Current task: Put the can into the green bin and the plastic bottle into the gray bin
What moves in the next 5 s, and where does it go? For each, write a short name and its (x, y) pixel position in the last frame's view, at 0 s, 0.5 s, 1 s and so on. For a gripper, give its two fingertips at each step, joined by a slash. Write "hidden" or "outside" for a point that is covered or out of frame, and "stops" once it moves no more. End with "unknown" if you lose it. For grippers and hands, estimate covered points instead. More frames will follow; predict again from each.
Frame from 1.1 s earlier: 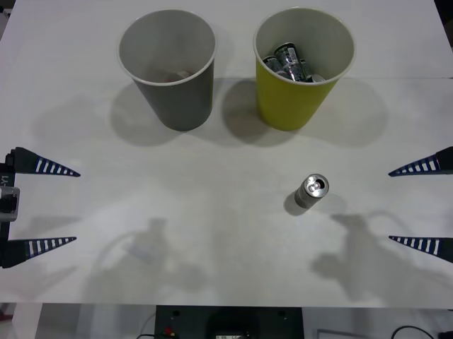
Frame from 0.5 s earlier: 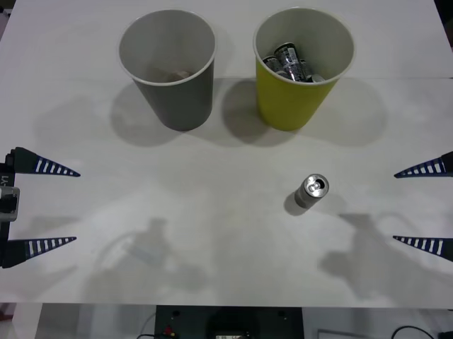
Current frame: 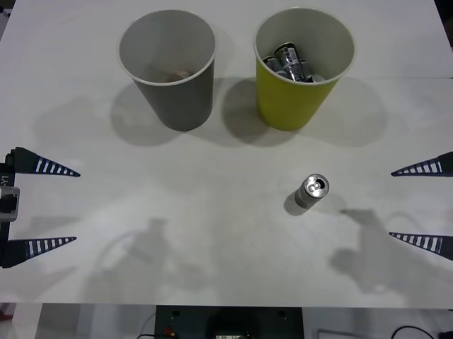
black and silver drink can: (311, 191) (311, 191) (311, 191) (311, 191) (311, 191) (311, 191) (311, 191) (311, 194) (311, 197) (317, 192) (329, 180)
robot's right gripper: (394, 231)/(395, 176) (388, 231)/(389, 179) (375, 230)/(378, 181) (356, 226)/(361, 180) (334, 221)/(342, 179) (310, 215)/(321, 175) (295, 213)/(307, 174) (294, 209)/(302, 180) (298, 196)/(299, 193) (303, 191)/(304, 188) (314, 181)/(315, 178)

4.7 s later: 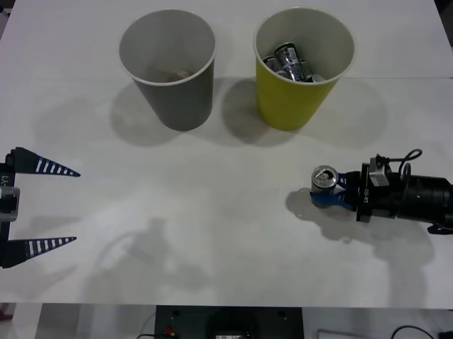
black and silver drink can: (323, 187) (335, 174) (354, 143) (373, 111) (393, 79) (358, 39) (333, 25) (307, 50) (292, 58) stops
robot's right gripper: (310, 188)/(310, 184) (321, 175)/(322, 171) (338, 159)/(340, 157) (358, 133)/(361, 131) (375, 83)/(377, 81) (345, 36)/(348, 34) (315, 26)/(318, 24) (300, 30)/(321, 13) (312, 27)/(340, 4) (343, 63)/(363, 27) (374, 117)/(383, 70)

